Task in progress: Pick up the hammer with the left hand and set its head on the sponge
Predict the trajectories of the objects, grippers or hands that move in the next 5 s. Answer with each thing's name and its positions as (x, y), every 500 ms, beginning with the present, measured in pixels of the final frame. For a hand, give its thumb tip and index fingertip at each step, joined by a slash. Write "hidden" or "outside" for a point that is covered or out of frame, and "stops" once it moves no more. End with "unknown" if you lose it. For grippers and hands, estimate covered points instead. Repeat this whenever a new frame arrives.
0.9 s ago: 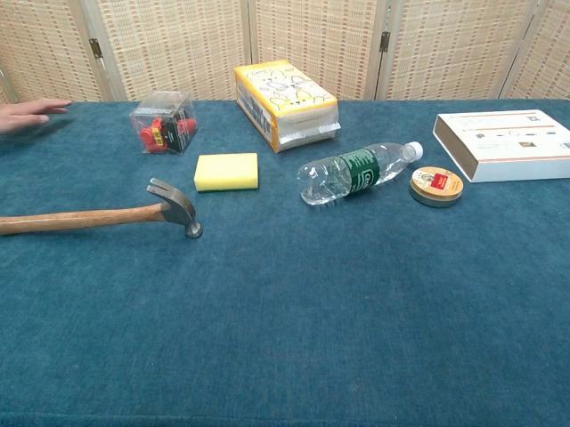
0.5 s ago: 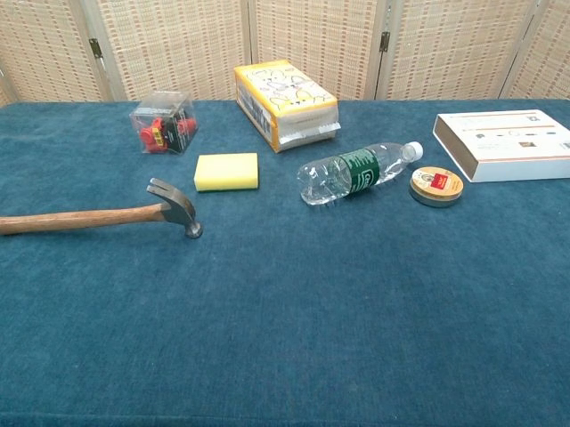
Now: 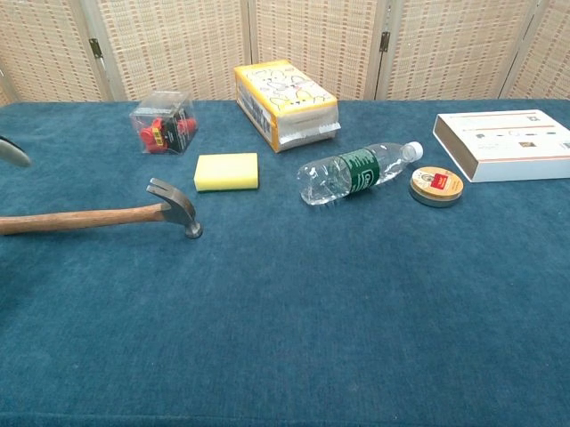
claw hammer with wooden handle: (112, 215) (112, 215) (112, 215) (112, 215) (111, 218) (107, 211) (106, 195) (115, 160) (133, 126) (131, 142) (126, 134)
left robot hand: (0, 230)/(30, 164) (83, 248)/(120, 192) (110, 246)/(137, 199) (117, 240)/(140, 208) (117, 230)/(135, 213) (113, 220)/(128, 206) (114, 203)/(127, 190) (127, 168)/(138, 153) (145, 135)/(154, 119) (156, 151)/(167, 139) (146, 142)/(157, 128)

